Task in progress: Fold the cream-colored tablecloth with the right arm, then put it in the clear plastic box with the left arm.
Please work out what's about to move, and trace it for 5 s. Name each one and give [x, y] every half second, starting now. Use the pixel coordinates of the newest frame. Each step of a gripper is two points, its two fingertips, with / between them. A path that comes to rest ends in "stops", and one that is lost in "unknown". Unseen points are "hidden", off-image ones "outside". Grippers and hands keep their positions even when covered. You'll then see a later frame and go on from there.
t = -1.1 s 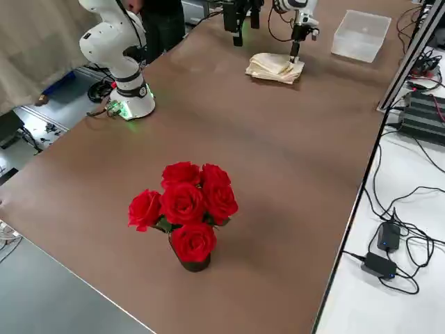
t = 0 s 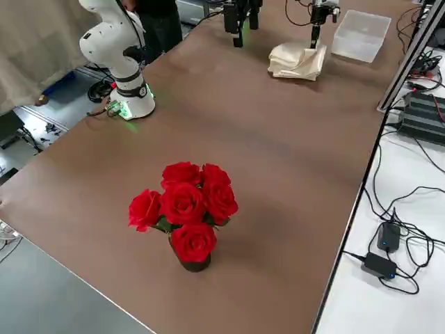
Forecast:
cream-colored tablecloth: [297, 61] [303, 43] [313, 14] [324, 1] [335, 1] [343, 3] [351, 6] [352, 10] [352, 15] [353, 19] [353, 23]
robot's left gripper: [313, 48]/[313, 49] [318, 30]/[318, 31] outside outside outside outside outside [362, 5]/[365, 5] [359, 10]/[362, 10] [364, 15]/[367, 15] [361, 13]/[375, 12]

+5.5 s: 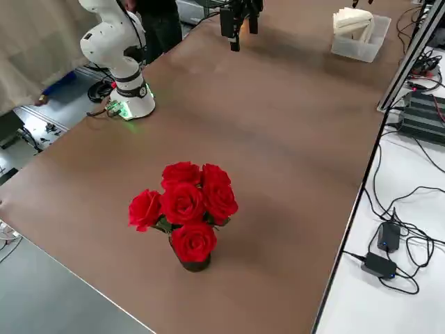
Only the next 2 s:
robot's left gripper: [354, 6]/[369, 2] [355, 16]/[363, 13] [367, 17]/[378, 10] outside outside

